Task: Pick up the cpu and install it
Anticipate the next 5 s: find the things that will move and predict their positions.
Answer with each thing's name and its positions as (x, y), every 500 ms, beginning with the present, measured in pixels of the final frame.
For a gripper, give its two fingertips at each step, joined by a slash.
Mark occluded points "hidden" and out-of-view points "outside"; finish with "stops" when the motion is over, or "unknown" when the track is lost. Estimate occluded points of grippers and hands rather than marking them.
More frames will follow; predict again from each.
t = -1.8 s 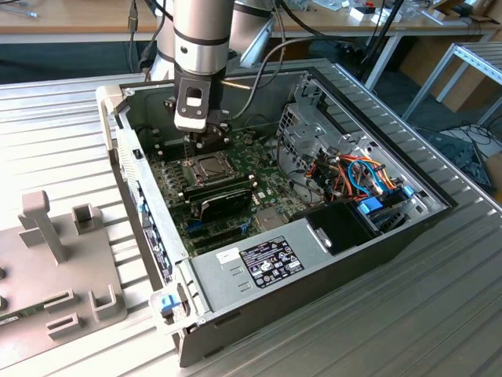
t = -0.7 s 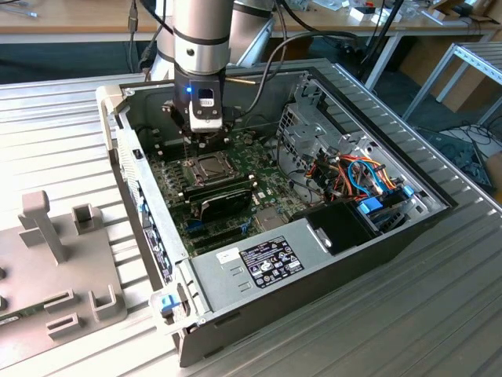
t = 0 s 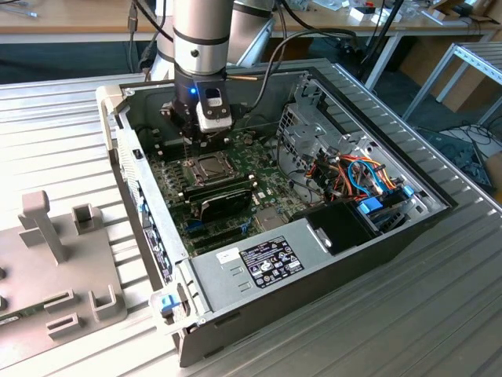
gripper: (198, 151)/(198, 151) (198, 150)/(198, 150) (198, 150)/(198, 150) (198, 150)/(198, 150) (198, 150)/(198, 150) (198, 150)/(197, 150) (194, 149)/(194, 149) (190, 150)/(189, 150) (190, 152)/(190, 152) (187, 147)/(187, 147) (185, 146)/(185, 146)

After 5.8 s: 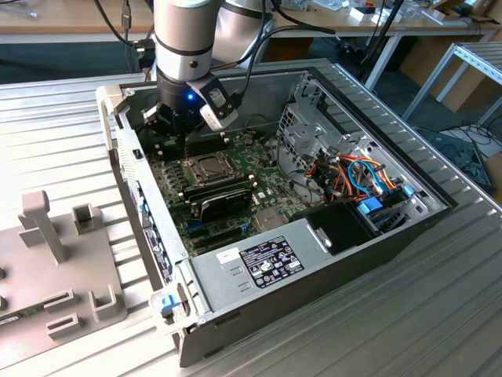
metal CPU socket lever: (186, 149) (186, 149) (186, 149) (187, 148) (200, 148) stops
gripper: (181, 142)/(181, 142) (181, 141)/(181, 142) (181, 140)/(181, 140) (185, 140)/(184, 140) (194, 138)/(193, 138) stops

